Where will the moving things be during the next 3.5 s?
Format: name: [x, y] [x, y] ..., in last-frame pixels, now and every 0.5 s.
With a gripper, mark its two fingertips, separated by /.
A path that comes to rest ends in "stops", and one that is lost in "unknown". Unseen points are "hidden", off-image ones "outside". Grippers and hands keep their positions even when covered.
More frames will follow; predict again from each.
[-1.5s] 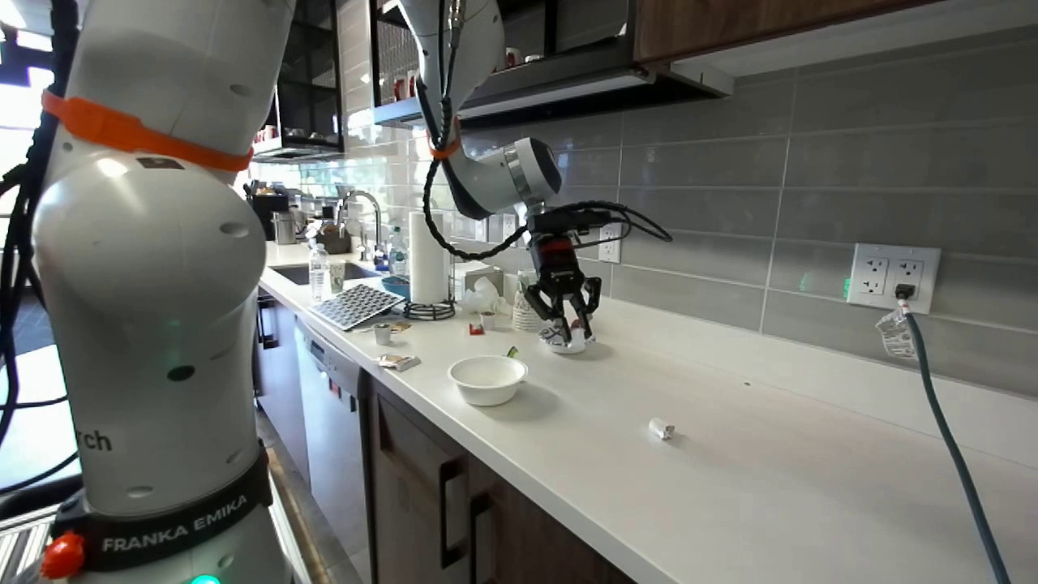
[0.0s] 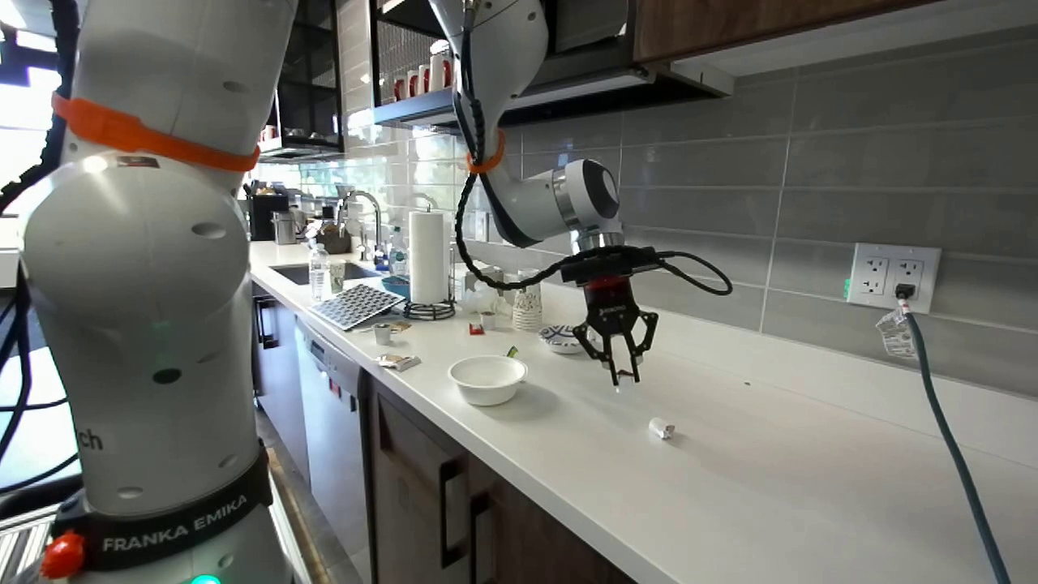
small white creamer cup with red lid: [624, 383] [635, 398] [636, 417] [634, 433] [632, 440] stops
gripper: [637, 379]/[620, 382] [650, 393]/[632, 395] [648, 414]/[632, 415] [644, 428]/[630, 428] [645, 435]/[630, 435] [648, 438]/[623, 438] [663, 426]/[609, 427] [651, 393]/[599, 391]

